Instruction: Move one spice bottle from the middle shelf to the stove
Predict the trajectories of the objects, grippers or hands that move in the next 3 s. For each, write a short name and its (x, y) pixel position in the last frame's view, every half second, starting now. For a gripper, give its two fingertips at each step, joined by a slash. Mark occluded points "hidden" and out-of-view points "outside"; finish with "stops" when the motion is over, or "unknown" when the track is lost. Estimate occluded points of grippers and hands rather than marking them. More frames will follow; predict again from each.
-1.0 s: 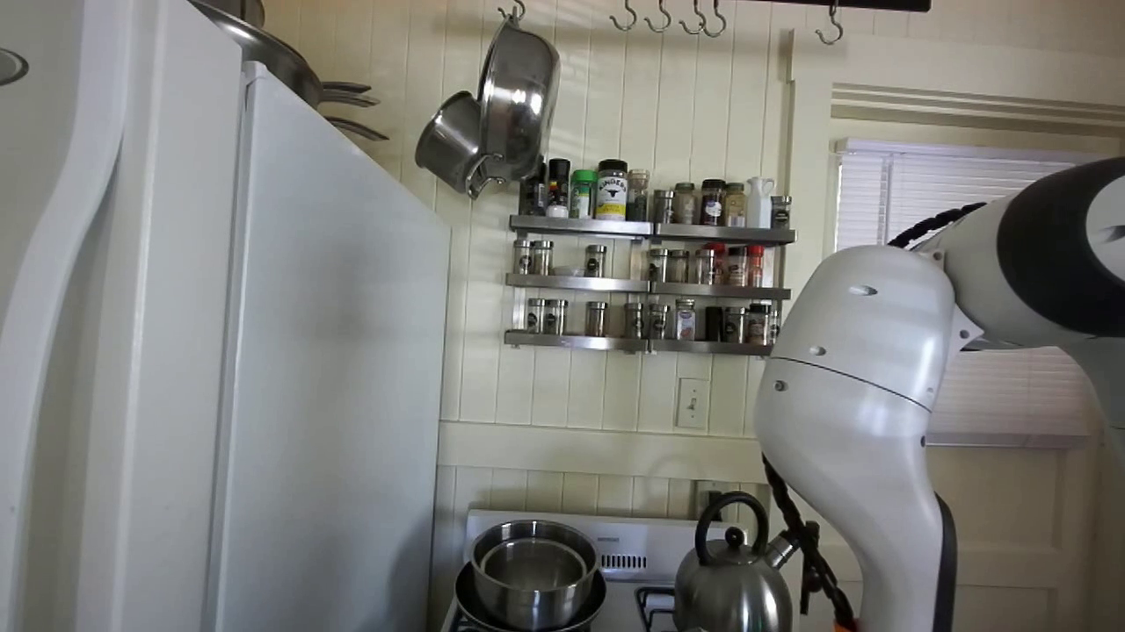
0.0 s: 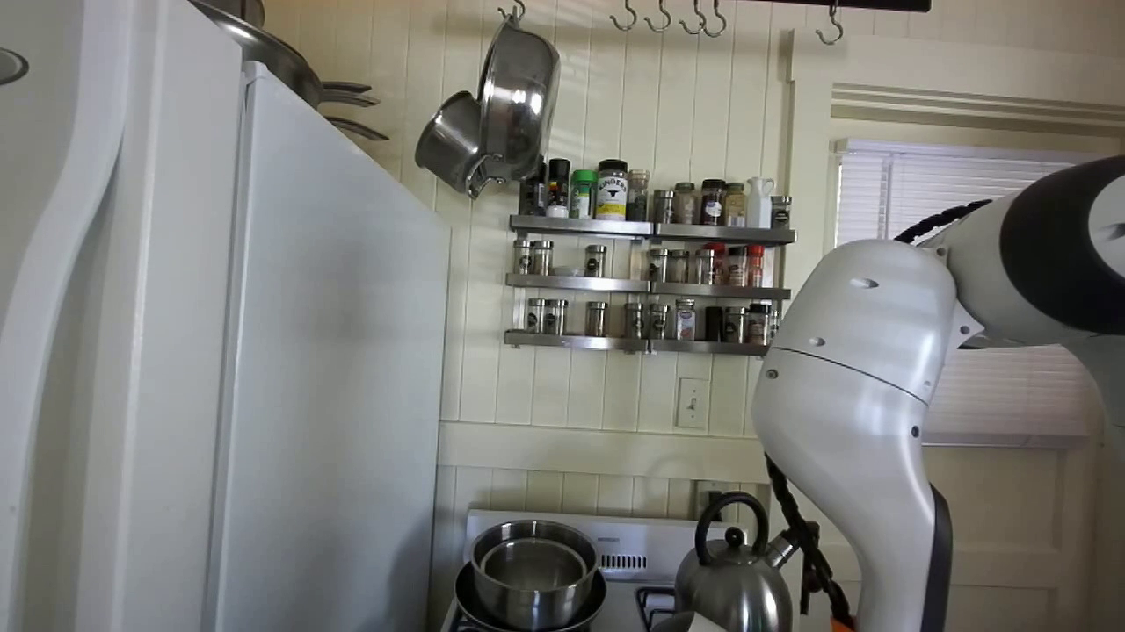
gripper: outside outside outside outside outside outside (778, 582)/(669, 492)

